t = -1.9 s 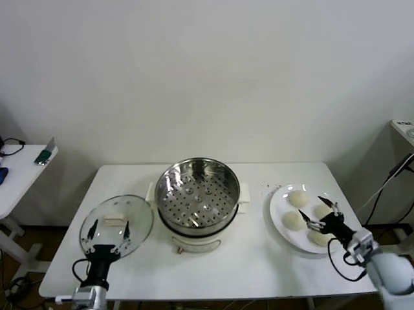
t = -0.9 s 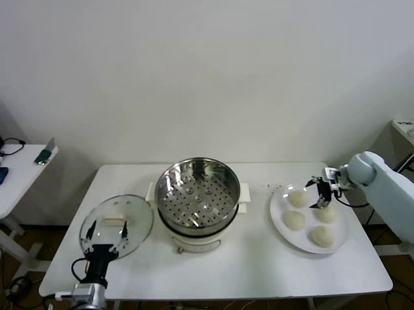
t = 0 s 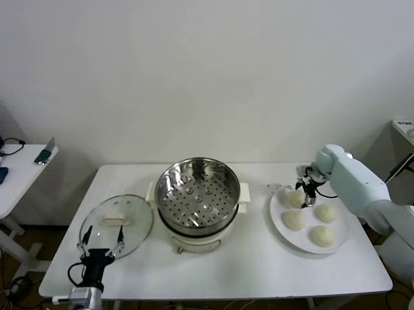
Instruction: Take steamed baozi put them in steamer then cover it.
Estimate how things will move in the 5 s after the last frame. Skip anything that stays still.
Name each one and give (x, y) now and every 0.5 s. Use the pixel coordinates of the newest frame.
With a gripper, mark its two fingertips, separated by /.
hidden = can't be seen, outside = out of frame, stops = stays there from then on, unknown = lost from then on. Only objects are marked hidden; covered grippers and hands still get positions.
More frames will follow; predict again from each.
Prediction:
white baozi: (298, 198) (296, 196) (290, 176) (259, 150) (222, 152) (199, 171) (198, 181) stops
robot's left gripper: (91, 226)/(120, 225) (89, 226)/(119, 226) (88, 229)/(118, 229) (90, 232)/(120, 231) (90, 230)/(120, 230) (83, 233)/(114, 232) (83, 236)/(113, 234) (83, 237)/(114, 235) (85, 237)/(116, 236) (85, 238)/(117, 237) (83, 243)/(114, 242)
robot's right gripper: (299, 191)/(304, 208) (298, 190)/(303, 205) (286, 162)/(295, 177) (240, 137)/(256, 150) (200, 154)/(220, 158) (189, 177)/(209, 177) (189, 183)/(211, 182) (190, 172)/(214, 173) (227, 146)/(247, 162) (282, 169)/(289, 190) (297, 200)/(302, 221)

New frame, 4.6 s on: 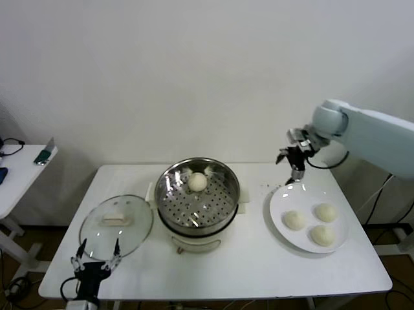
white baozi: (294, 220) (294, 220) (294, 220) (294, 220) (286, 198) (258, 167) (213, 161) (187, 177) (181, 193) (181, 199) (180, 202)
robot's left gripper: (85, 239)/(116, 238) (83, 244)/(114, 242) (82, 247)/(113, 245) (82, 249)/(112, 248) (84, 249)/(115, 248) (89, 247)/(121, 247) (90, 246)/(121, 247) (86, 245)/(118, 246) (86, 245)/(118, 246) (88, 243)/(119, 245) (92, 241)/(123, 244)
robot's right gripper: (287, 176)/(293, 198) (298, 203)/(303, 224) (296, 212)/(300, 233) (295, 213)/(298, 230) (287, 184)/(290, 201) (248, 139)/(249, 157) (202, 148)/(204, 166) (185, 177)/(188, 196) (181, 192)/(185, 212) (189, 178)/(194, 199) (242, 169)/(251, 190)

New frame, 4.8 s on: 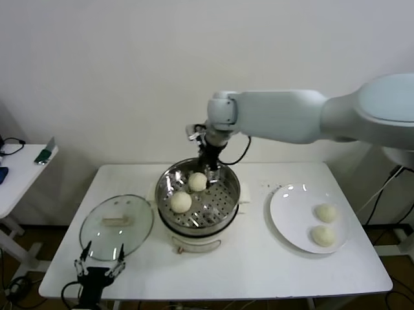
white baozi: (323, 236) (323, 236) (323, 236) (323, 236) (322, 235) (322, 234) (320, 229) (308, 213) (265, 162) (216, 172) (207, 199)
robot's left gripper: (91, 241)/(122, 243) (93, 241)/(123, 244) (92, 245)/(123, 247) (92, 245)/(123, 247) (93, 247)/(123, 249) (93, 248)/(123, 249) (93, 247)/(123, 249) (93, 247)/(124, 249) (93, 248)/(124, 250) (88, 252)/(119, 253) (86, 254)/(117, 255)
robot's right gripper: (217, 166)/(224, 187) (277, 179)/(287, 201) (313, 210)/(322, 233) (324, 226)/(333, 250) (321, 225)/(330, 248) (321, 225)/(329, 245) (320, 223)/(328, 243) (297, 196)/(310, 214) (246, 156)/(266, 167) (201, 179)/(224, 183) (192, 211)/(215, 212)

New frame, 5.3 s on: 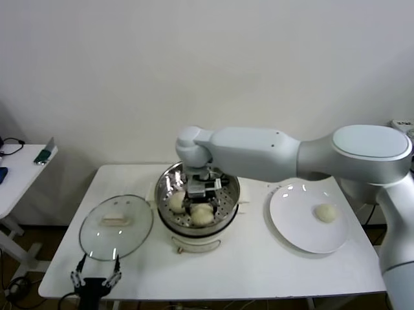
white baozi: (326, 212) (326, 212) (326, 212) (326, 212) (326, 212) (326, 212) (326, 212) (326, 212) (312, 187) (266, 146) (223, 150)
robot's left gripper: (85, 253)/(117, 254) (82, 251)/(113, 251) (83, 250)/(114, 251) (85, 247)/(117, 250) (84, 250)/(116, 253) (83, 251)/(115, 253) (84, 251)/(115, 253) (84, 252)/(115, 253) (86, 250)/(117, 252) (93, 249)/(124, 251) (97, 244)/(128, 247)
robot's right gripper: (193, 217)/(217, 217) (194, 209)/(221, 209) (212, 166)/(235, 178) (284, 164)/(295, 186) (320, 192)/(329, 213) (327, 199)/(335, 220) (325, 204)/(334, 224) (326, 205)/(333, 223) (312, 180)/(318, 198) (263, 133)/(266, 151) (225, 147)/(229, 166)

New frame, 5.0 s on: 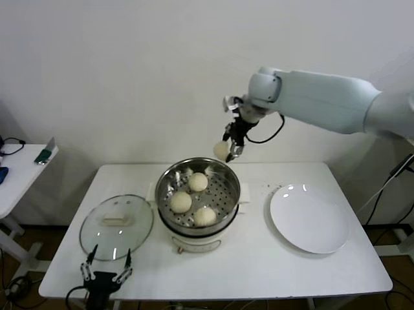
white baozi: (223, 150) (221, 179) (221, 191) (218, 194) stops
robot's left gripper: (97, 244)/(128, 247) (98, 241)/(129, 245) (98, 241)/(128, 245) (98, 241)/(129, 245) (98, 240)/(129, 244) (99, 239)/(130, 243) (94, 235)/(125, 239) (88, 223)/(119, 230) (95, 213)/(114, 228) (114, 210)/(119, 227) (116, 206)/(118, 221)
robot's right gripper: (225, 147)/(229, 166) (223, 173)/(227, 191) (223, 184)/(228, 202) (219, 186)/(224, 205) (220, 177)/(224, 198) (222, 160)/(224, 181) (226, 143)/(220, 165) (250, 142)/(235, 161) (280, 160)/(260, 171) (304, 182)/(283, 189) (307, 191)/(285, 197)

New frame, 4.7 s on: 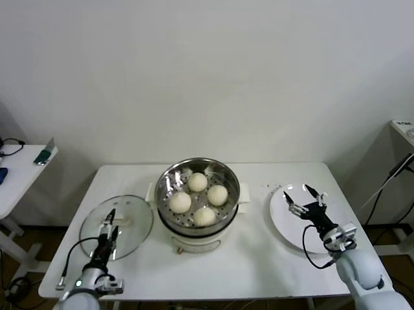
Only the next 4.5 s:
glass lid: (116, 227) (116, 227) (115, 227) (115, 227) (105, 224) (107, 215) (118, 202) (129, 189) (177, 187) (197, 187)
robot's left gripper: (115, 209)/(118, 226) (116, 203)/(117, 218) (114, 199)/(115, 212) (114, 205)/(115, 209) (108, 203)/(108, 204) (88, 195)/(89, 197) (78, 174)/(79, 176) (128, 163)/(128, 165) (176, 159)/(177, 161) (197, 160)/(197, 162)
robot's right gripper: (306, 187)/(284, 193) (307, 193)/(286, 199) (305, 198)/(284, 206) (304, 200)/(283, 207) (306, 199)/(285, 207) (310, 195)/(289, 204) (313, 193)/(292, 202) stops

